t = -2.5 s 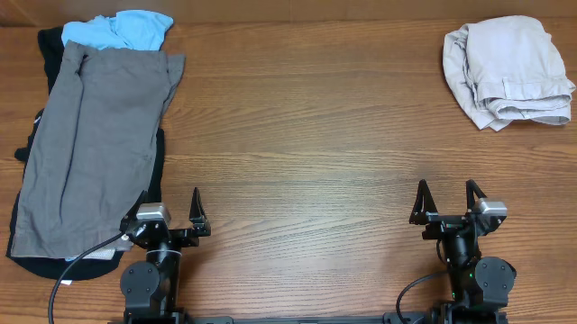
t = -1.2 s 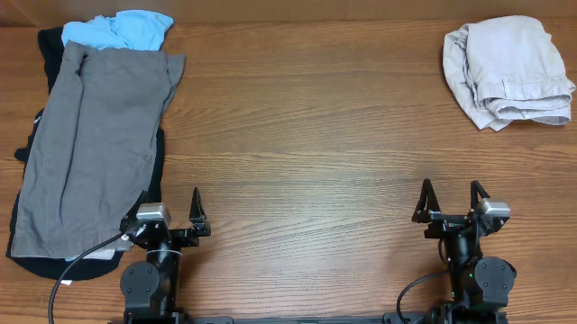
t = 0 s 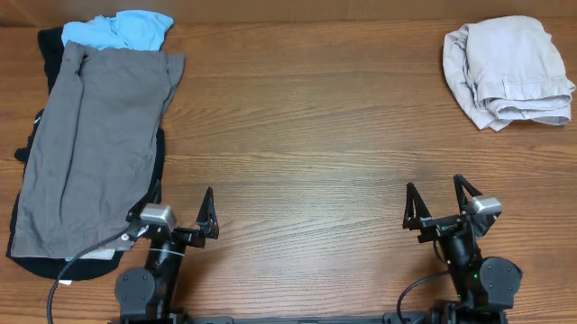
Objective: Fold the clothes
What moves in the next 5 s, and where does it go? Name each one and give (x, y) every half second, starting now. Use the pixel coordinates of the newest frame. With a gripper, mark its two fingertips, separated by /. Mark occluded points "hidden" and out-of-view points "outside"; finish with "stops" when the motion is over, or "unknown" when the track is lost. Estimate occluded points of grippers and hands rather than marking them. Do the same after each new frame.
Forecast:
grey shorts: (94, 149) (94, 149) (94, 149) (94, 149) (94, 149) (94, 149) (95, 148) (111, 137) (158, 121) (225, 120) (292, 119)
robot's left gripper: (161, 182)/(209, 187) (149, 137)/(200, 139) (154, 121)/(197, 120) (75, 118)/(113, 106) (54, 144)/(90, 132) (58, 146)/(85, 142) (66, 144)/(66, 144) (132, 90)/(132, 90) (348, 87)/(348, 87) (358, 91)/(396, 109) (235, 101)/(277, 106)
robot's right gripper: (407, 185)/(453, 175) (404, 141)/(445, 136) (383, 125)/(411, 126) (383, 128)/(409, 131) (386, 132)/(414, 136) (386, 131)/(415, 136) (387, 131)/(415, 135) (388, 128)/(414, 131) (449, 108)/(477, 122) (492, 107)/(518, 129) (411, 150)/(442, 166)

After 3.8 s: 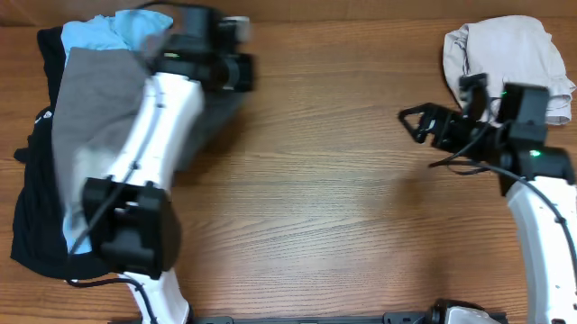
grey shorts: (132, 121) (199, 121) (266, 120) (333, 119) (333, 119) (333, 119) (333, 119) (333, 118) (332, 109) (343, 156) (338, 174)
robot's left gripper: (265, 74)/(266, 74) (381, 101)/(413, 120) (273, 84)/(315, 91) (229, 135)/(270, 141) (222, 173)/(262, 179) (219, 192)/(258, 196) (225, 181)/(251, 181) (232, 182)/(233, 182) (212, 89)/(212, 89) (167, 79)/(167, 79) (192, 109)/(193, 109)
robot's right gripper: (404, 118)/(431, 125) (492, 106)/(518, 127) (449, 131)/(478, 150) (356, 185)/(384, 196) (342, 197)/(370, 208) (340, 192)/(366, 201) (346, 195)/(362, 200) (391, 196)/(391, 196) (442, 136)/(442, 136) (536, 140)/(536, 140) (496, 127)/(496, 127)

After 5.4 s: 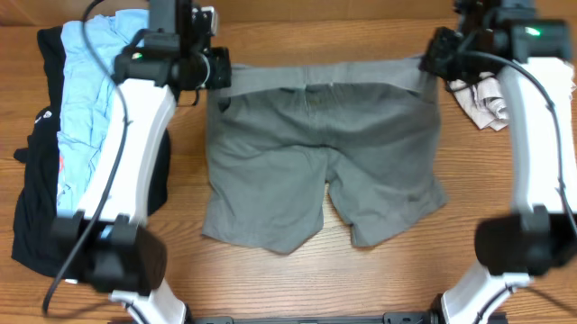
grey shorts: (320, 150) (317, 140) (316, 135) stops
robot's left gripper: (222, 69)/(222, 69) (202, 32)/(242, 29) (221, 75)/(259, 73) (172, 80)/(209, 68) stops
robot's right gripper: (422, 66)/(422, 66) (383, 21)/(421, 29) (314, 51)/(348, 44) (307, 91)/(330, 84) (312, 90)/(319, 88) (314, 62)/(315, 62) (309, 82)/(326, 77) (318, 82)/(321, 81) (321, 80)/(323, 80) (315, 96)/(321, 95) (314, 90)/(319, 89)

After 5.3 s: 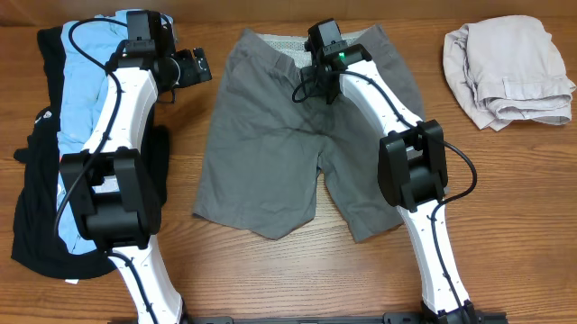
grey shorts: (316, 135) (325, 123) (331, 115) (331, 115) (331, 115) (331, 115) (331, 115) (331, 115) (308, 129) (288, 140) (288, 140)
robot's left gripper: (171, 80)/(208, 68) (171, 80)/(208, 68) (171, 80)/(208, 70) (176, 88)/(214, 85) (180, 89)/(218, 88) (191, 60)/(229, 66) (246, 66)/(278, 79) (254, 69)/(262, 72) (222, 94)/(222, 94) (170, 132)/(199, 128) (150, 92)/(188, 88)
robot's right gripper: (314, 86)/(319, 85) (322, 63)/(326, 63) (340, 79)/(373, 82) (357, 104)/(394, 112) (407, 122)/(436, 137) (411, 117)/(439, 131) (401, 99)/(431, 111) (392, 99)/(423, 109) (378, 101)/(409, 110) (360, 114)/(392, 123) (400, 138)/(432, 149)

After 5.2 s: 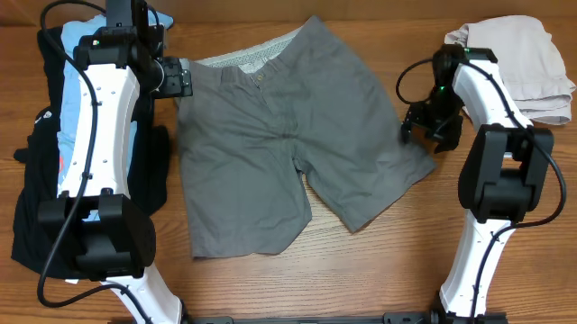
grey shorts: (288, 140) (294, 140) (306, 140) (306, 140) (306, 141) (306, 141) (305, 150) (304, 150) (302, 150) (293, 144) (308, 139)
robot's left gripper: (150, 90)/(188, 86) (149, 84)/(187, 80) (150, 68)/(189, 66) (191, 67)/(226, 71) (179, 72)/(214, 76) (203, 85)/(203, 85) (173, 132)/(176, 131) (158, 126)/(200, 124) (180, 82)/(222, 84) (181, 70)/(222, 72) (206, 55)/(246, 61)
robot's right gripper: (405, 143)/(434, 152) (424, 145)/(424, 145) (430, 130)/(452, 144) (388, 111)/(418, 122) (389, 108)/(420, 119) (391, 109)/(418, 118) (386, 115)/(413, 124) (376, 157)/(407, 168) (370, 166)/(399, 177) (369, 113)/(394, 124) (388, 97)/(418, 112)

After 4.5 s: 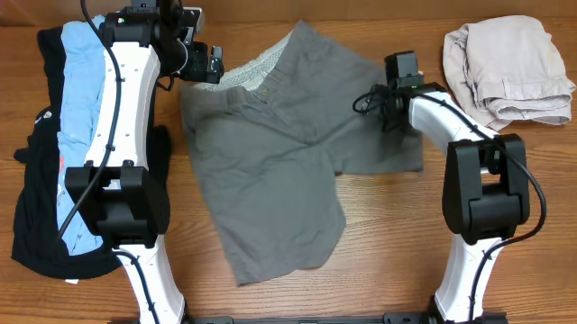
grey shorts: (292, 144) (309, 139) (313, 138) (312, 137) (311, 137) (309, 136) (294, 132) (284, 131) (286, 132) (293, 137) (293, 137)
robot's left gripper: (181, 69)/(222, 72) (211, 55)/(250, 62) (251, 58)/(280, 69) (271, 71)/(286, 78) (277, 74)/(282, 76) (265, 56)/(265, 56) (226, 49)/(227, 49) (176, 89)/(215, 91) (175, 54)/(218, 52) (176, 54)/(218, 52) (181, 64)/(223, 63)
robot's right gripper: (370, 110)/(395, 120) (388, 98)/(419, 112) (393, 106)/(426, 120) (399, 91)/(434, 104) (399, 94)/(434, 107) (399, 94)/(434, 107) (398, 95)/(433, 109) (393, 117)/(426, 133) (390, 145)/(396, 148) (404, 158)/(433, 176) (372, 160)/(408, 170)

